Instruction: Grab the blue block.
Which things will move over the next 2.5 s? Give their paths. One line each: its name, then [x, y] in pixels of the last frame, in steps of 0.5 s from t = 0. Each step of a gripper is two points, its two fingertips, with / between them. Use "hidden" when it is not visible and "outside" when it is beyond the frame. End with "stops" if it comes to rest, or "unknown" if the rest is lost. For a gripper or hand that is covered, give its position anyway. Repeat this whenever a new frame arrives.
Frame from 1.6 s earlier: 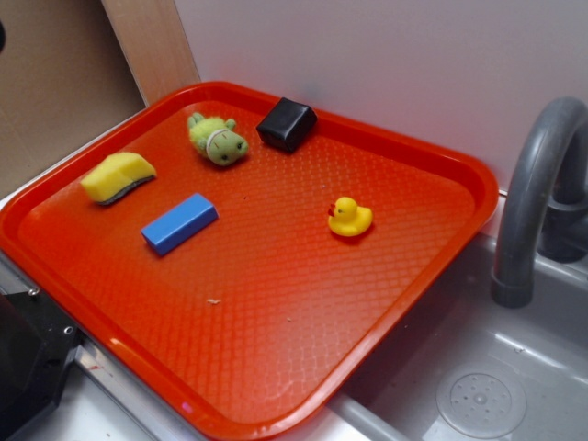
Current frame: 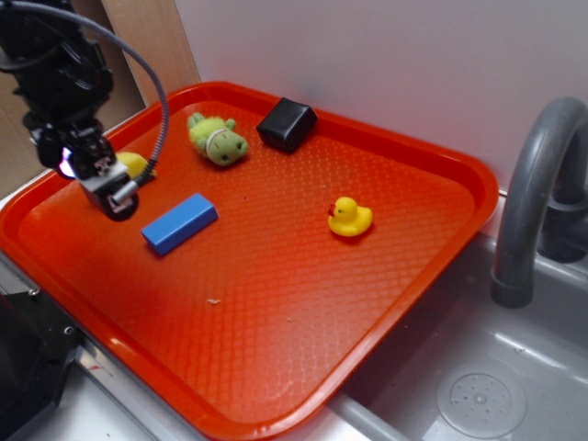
blue rectangular block: [179, 224] [179, 224] [181, 226] [170, 213] [103, 141] [87, 43]
black robot gripper: [64, 177]/[116, 217] [133, 197]/[184, 234] [158, 212]/[200, 244] [157, 209]/[190, 236] [90, 136]/[127, 158] [73, 35]/[112, 50]

